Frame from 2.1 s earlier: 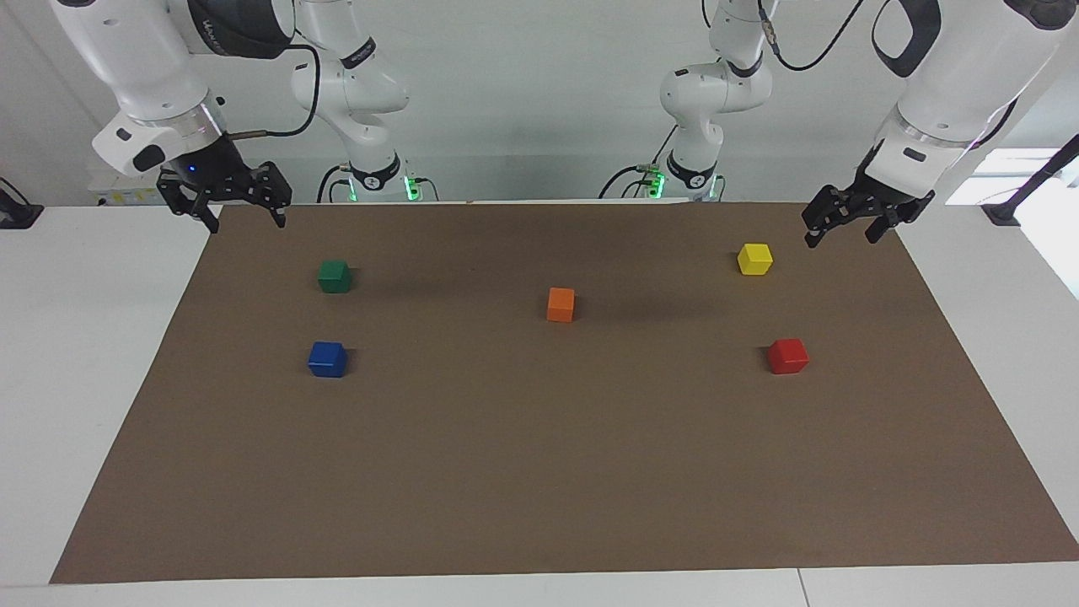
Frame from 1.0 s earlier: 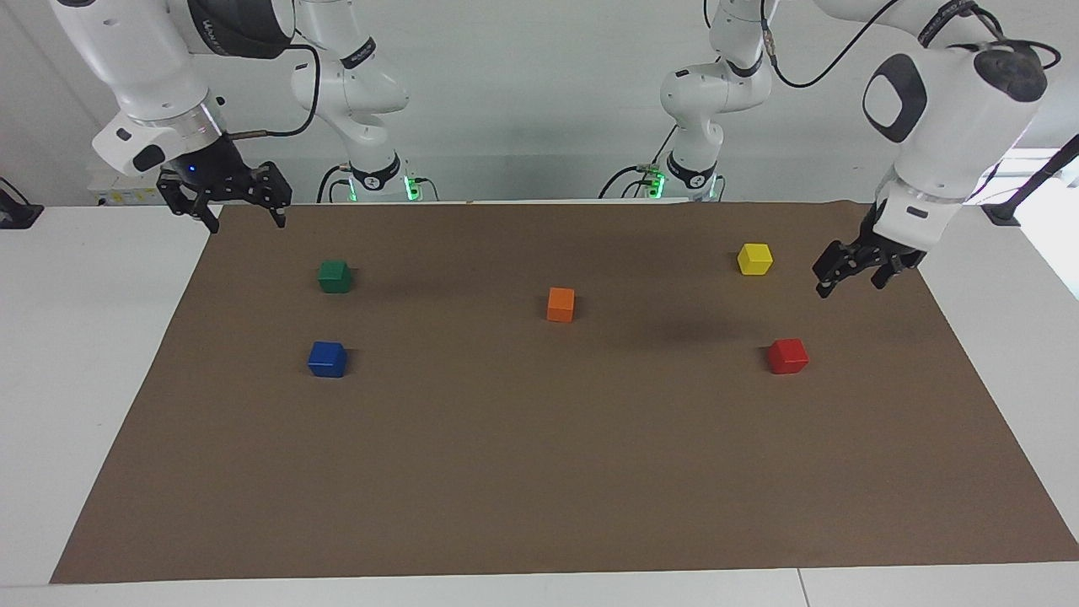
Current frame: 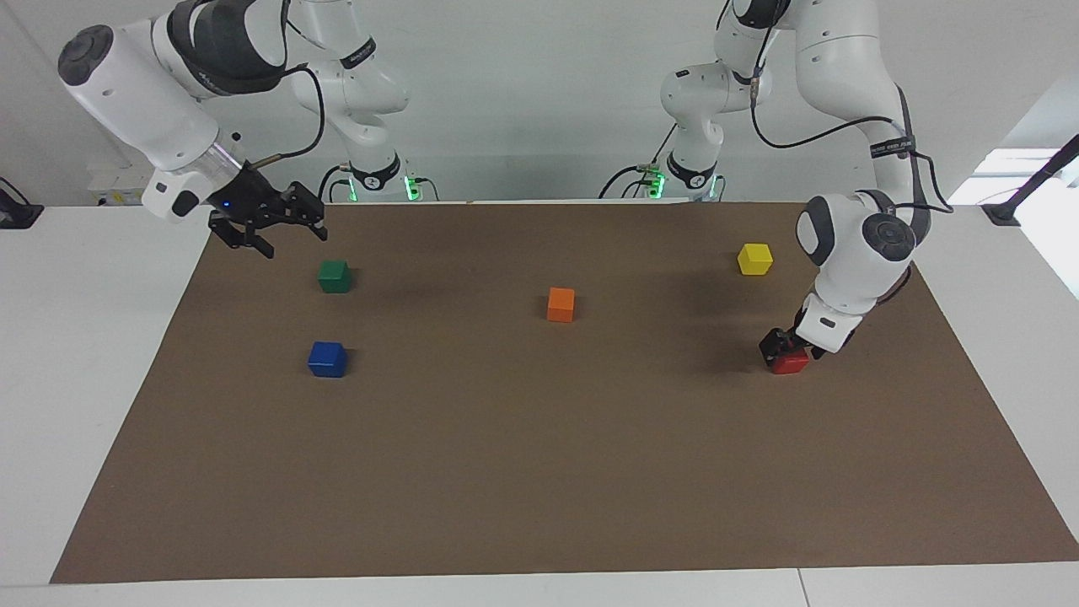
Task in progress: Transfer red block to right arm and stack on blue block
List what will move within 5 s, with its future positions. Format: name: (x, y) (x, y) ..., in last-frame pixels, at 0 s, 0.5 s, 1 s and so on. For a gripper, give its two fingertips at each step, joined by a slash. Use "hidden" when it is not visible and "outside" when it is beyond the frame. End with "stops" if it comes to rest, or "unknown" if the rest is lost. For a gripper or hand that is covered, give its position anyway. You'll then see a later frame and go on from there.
red block: (787, 356) (787, 347) (763, 310) (672, 246) (606, 213) (552, 186) stops
robot's left gripper: (771, 362)/(815, 354) (775, 363)/(801, 358) (774, 321)/(792, 309) (657, 246)/(665, 224) (580, 188)/(581, 164) (556, 202)/(556, 179) stops
robot's right gripper: (273, 253)/(323, 236) (345, 277)/(373, 250) (403, 277)/(410, 241) (451, 258)/(438, 215) (489, 233)/(459, 189) (527, 215)/(490, 173) (541, 223)/(499, 186) (561, 212)/(517, 176) (572, 199)/(528, 168) (575, 194)/(527, 165) (566, 184)/(525, 162)

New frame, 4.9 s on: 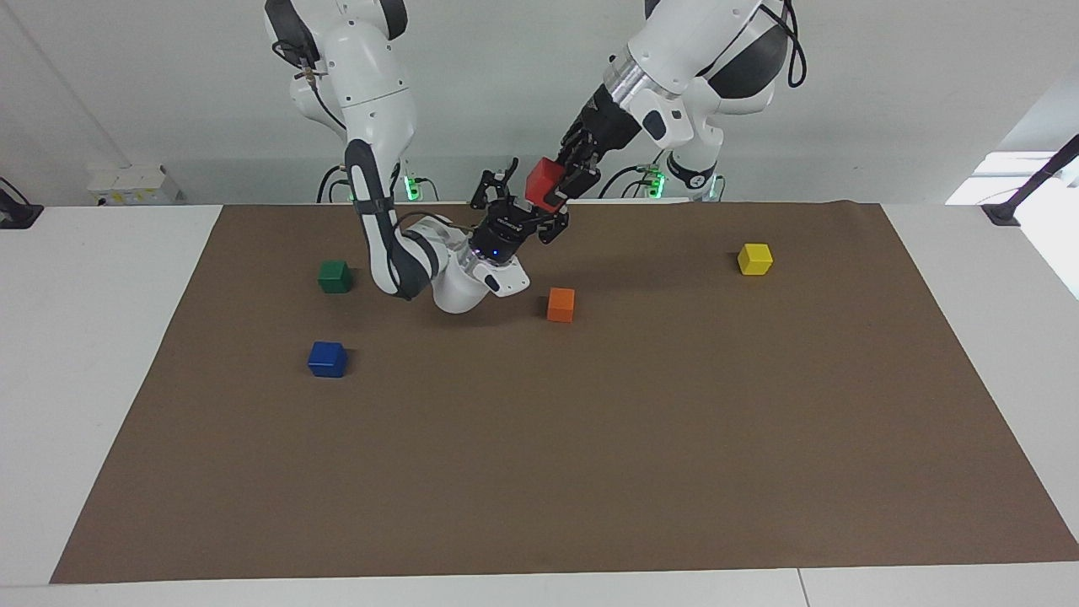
red block: (546, 185) (545, 181) (545, 176) (544, 174) (548, 172) (536, 171) (493, 204) (417, 248) (349, 281) (321, 319) (315, 341)
robot's left gripper: (549, 201)/(549, 179) (548, 197)/(549, 175) (568, 197)/(569, 160) (695, 210)/(699, 180) (822, 274)/(844, 245) (855, 295)/(902, 275) (802, 270)/(855, 256) (824, 255)/(876, 248) (814, 257)/(867, 250) stops
robot's right gripper: (568, 188)/(519, 162) (565, 181)/(536, 164) (563, 177)/(533, 160) (565, 179)/(535, 161) (570, 181)/(544, 157) (554, 173)/(541, 143) (497, 212)/(508, 184) (401, 254)/(430, 240) (321, 271)/(354, 269) (300, 322)/(331, 323) (307, 342)/(337, 342)

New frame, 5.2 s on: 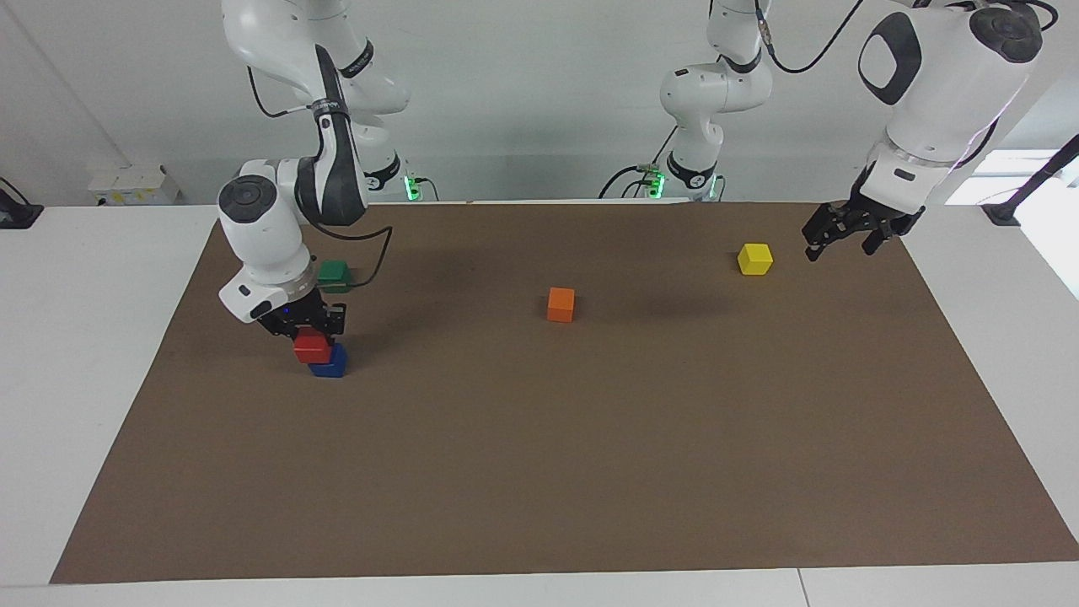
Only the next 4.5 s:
robot's right gripper: (300, 343)/(329, 343) (301, 347)/(330, 344) (303, 348)/(332, 344) (303, 347)/(336, 343) (288, 343)/(338, 337) (254, 303)/(312, 296) (241, 244)/(301, 236) (224, 230)/(286, 223) (218, 243)/(281, 237) unknown

